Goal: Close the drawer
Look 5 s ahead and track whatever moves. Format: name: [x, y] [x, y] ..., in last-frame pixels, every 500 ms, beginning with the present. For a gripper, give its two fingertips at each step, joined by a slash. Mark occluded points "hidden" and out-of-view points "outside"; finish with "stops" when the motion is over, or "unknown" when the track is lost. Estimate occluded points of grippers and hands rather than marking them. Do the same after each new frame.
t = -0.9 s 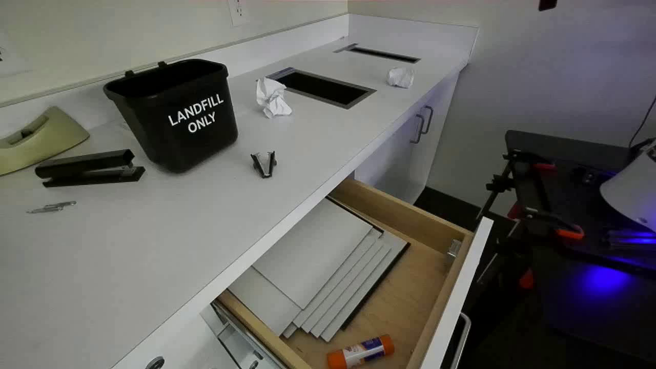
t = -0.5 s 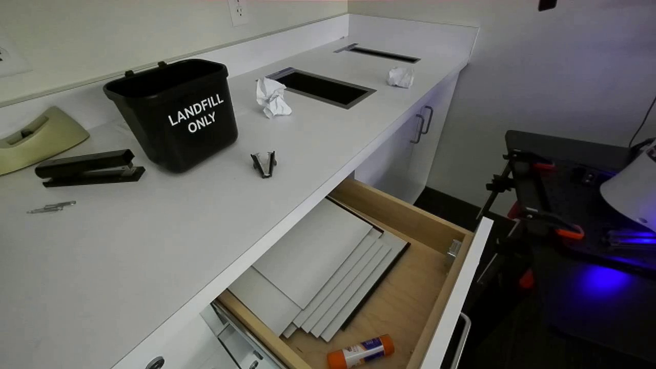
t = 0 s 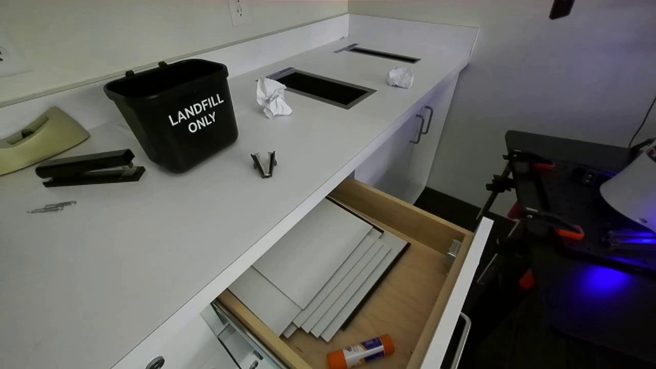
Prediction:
gripper: outside/[556, 16] [546, 32]/[618, 68] [557, 46]/[641, 84] [565, 89]/outside [565, 218]/outside [560, 227]/outside [560, 285]/[634, 286] [565, 344]/[583, 322] [537, 351]/[538, 349] [530, 353]/[530, 353] [491, 334]/[491, 333]

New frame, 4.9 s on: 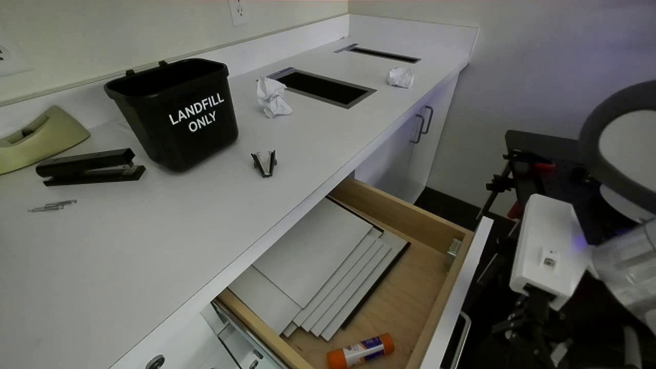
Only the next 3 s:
wooden drawer with white front: [357, 283] [349, 279] [335, 272] [311, 260] [289, 249] [278, 242] [278, 242]
gripper: [501, 338]/[501, 337] [461, 319]/[462, 319] [432, 295]/[432, 294] [395, 258]/[395, 258] [366, 230]/[366, 230] [357, 225]/[357, 224] [380, 236]/[380, 235]

